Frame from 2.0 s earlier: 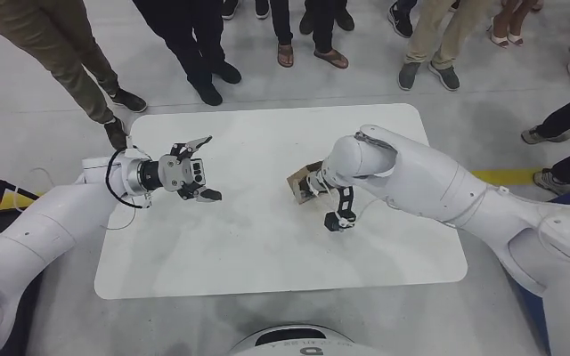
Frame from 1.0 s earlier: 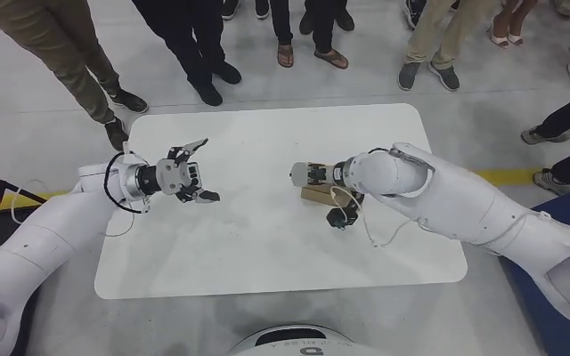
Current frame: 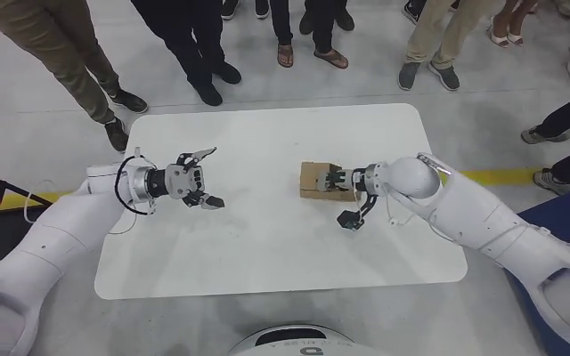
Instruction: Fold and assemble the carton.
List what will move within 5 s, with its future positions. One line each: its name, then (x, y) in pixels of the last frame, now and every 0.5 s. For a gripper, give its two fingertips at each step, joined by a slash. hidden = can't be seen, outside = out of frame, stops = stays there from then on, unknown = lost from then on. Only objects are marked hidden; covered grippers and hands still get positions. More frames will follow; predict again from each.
small brown cardboard carton: (327, 182) (322, 173) (320, 170) (320, 173) (329, 183) (331, 185) (337, 187) (343, 189) (350, 191) (349, 190) (354, 190)
robot's left gripper: (223, 208)/(215, 146) (223, 205)/(213, 145) (223, 205)/(213, 145) (227, 207)/(219, 147) (253, 210)/(260, 153) stops
robot's right gripper: (321, 182)/(317, 180) (315, 191)/(314, 191) (313, 184)/(312, 185) (312, 187)/(312, 187) (326, 203)/(326, 203) (327, 203)/(327, 204) (329, 196)/(329, 196) (354, 195)/(353, 195) (349, 201)/(348, 201) (348, 199)/(347, 200) (366, 184)/(329, 199)

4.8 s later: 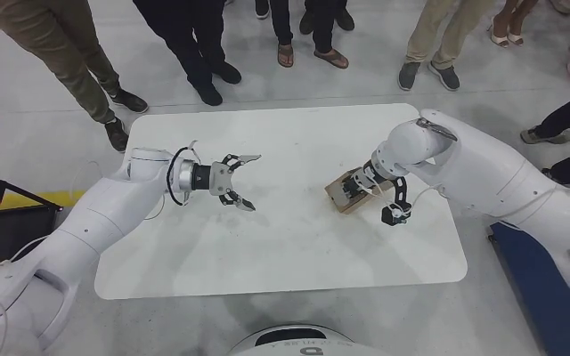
small brown cardboard carton: (354, 190) (355, 190) (355, 190) (355, 190) (355, 190) (354, 189) (353, 188) (359, 179) (371, 170) (364, 171) (362, 174)
robot's left gripper: (254, 211)/(261, 154) (254, 211)/(261, 154) (264, 213)/(274, 158) (267, 207)/(277, 152) (267, 207)/(277, 152) (267, 207)/(277, 152) (267, 207)/(277, 152) (267, 207)/(277, 152) (267, 207)/(277, 152) (266, 207)/(274, 151) (270, 210)/(279, 155)
robot's right gripper: (361, 187)/(332, 198) (362, 184)/(325, 195) (391, 174)/(377, 159) (399, 191)/(407, 142) (384, 197)/(391, 141) (372, 204)/(370, 176) (370, 202)/(369, 178) (368, 190)/(368, 189) (386, 182)/(385, 182) (377, 186)/(377, 186) (373, 175)/(372, 175)

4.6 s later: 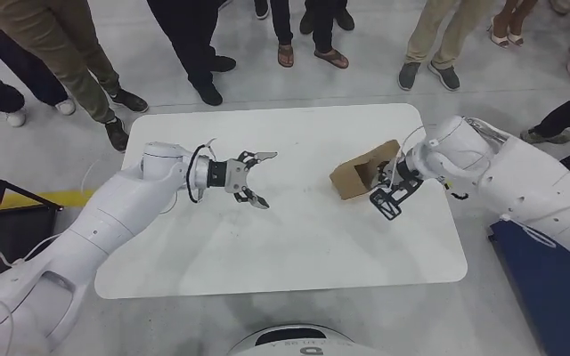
small brown cardboard carton: (362, 172) (361, 174) (360, 177) (359, 180) (344, 177) (329, 175) (320, 173) stops
robot's left gripper: (268, 208)/(276, 152) (270, 211)/(278, 155) (269, 211)/(277, 156) (269, 214)/(276, 158) (270, 215)/(275, 159) (256, 213)/(257, 156) (250, 213)/(249, 155) (256, 196)/(247, 140) (261, 192)/(256, 136) (240, 147)/(280, 141) (253, 152)/(290, 151)
robot's right gripper: (375, 184)/(375, 184) (373, 178)/(372, 178) (391, 185)/(359, 170) (411, 202)/(410, 146) (398, 215)/(400, 159) (363, 191)/(371, 152) (345, 182)/(350, 141) (353, 179)/(364, 130) (356, 173)/(371, 126) (356, 173)/(371, 126) (341, 204)/(345, 159)

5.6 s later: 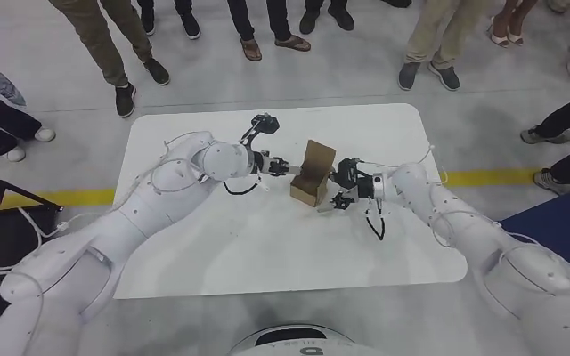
small brown cardboard carton: (313, 174) (308, 173) (299, 163) (303, 158) (303, 158) (303, 158) (302, 160) (301, 165) (300, 175) (298, 184) (296, 184)
robot's left gripper: (265, 159)/(302, 172) (276, 163)/(308, 177) (256, 153)/(288, 159) (258, 151)/(293, 158) (273, 151)/(292, 155) (279, 148)/(297, 152) (293, 160)/(302, 162) (286, 165)/(287, 165) (295, 184)/(295, 185) (285, 184)/(286, 185) (260, 182)/(304, 179)
robot's right gripper: (318, 213)/(320, 169) (316, 210)/(317, 167) (321, 207)/(323, 163) (323, 205)/(325, 161) (326, 200)/(330, 157) (331, 197)/(335, 154) (336, 196)/(341, 153) (344, 181)/(353, 136) (345, 180)/(356, 132) (349, 177)/(359, 128) (346, 177)/(354, 126)

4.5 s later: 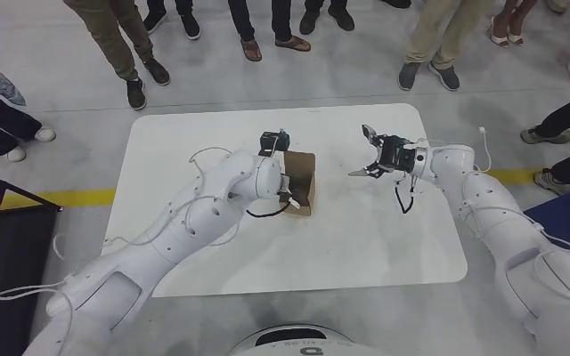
robot's left gripper: (285, 184)/(286, 185) (260, 182)/(304, 179) (228, 196)/(249, 175) (228, 194)/(241, 170) (216, 191)/(212, 164) stops
robot's right gripper: (349, 177)/(359, 128) (346, 177)/(354, 126) (336, 189)/(339, 139) (330, 186)/(335, 137) (337, 197)/(310, 175) (331, 203)/(302, 187) (322, 203)/(293, 192) (329, 190)/(299, 175) (331, 194)/(305, 181) (323, 195)/(304, 190) (314, 193)/(313, 193)

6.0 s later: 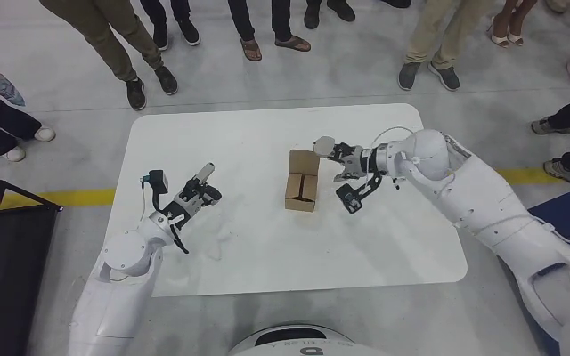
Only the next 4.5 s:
small brown cardboard carton: (302, 182) (302, 182) (300, 183) (287, 190) (278, 196) (278, 196) (278, 196) (289, 204) stops
robot's left gripper: (216, 191)/(212, 164) (216, 191)/(212, 164) (216, 191)/(212, 164) (216, 191)/(212, 164) (216, 191)/(212, 164) (203, 191)/(218, 167) (212, 202)/(252, 204) (243, 215)/(283, 225) (231, 200)/(270, 206) (229, 188)/(269, 195)
robot's right gripper: (335, 180)/(314, 146) (332, 200)/(327, 151) (318, 226)/(320, 176) (308, 216)/(310, 177) (296, 217)/(294, 173) (302, 205)/(310, 153) (318, 202)/(337, 151) (318, 202)/(337, 151) (323, 212)/(337, 158) (311, 231)/(317, 181)

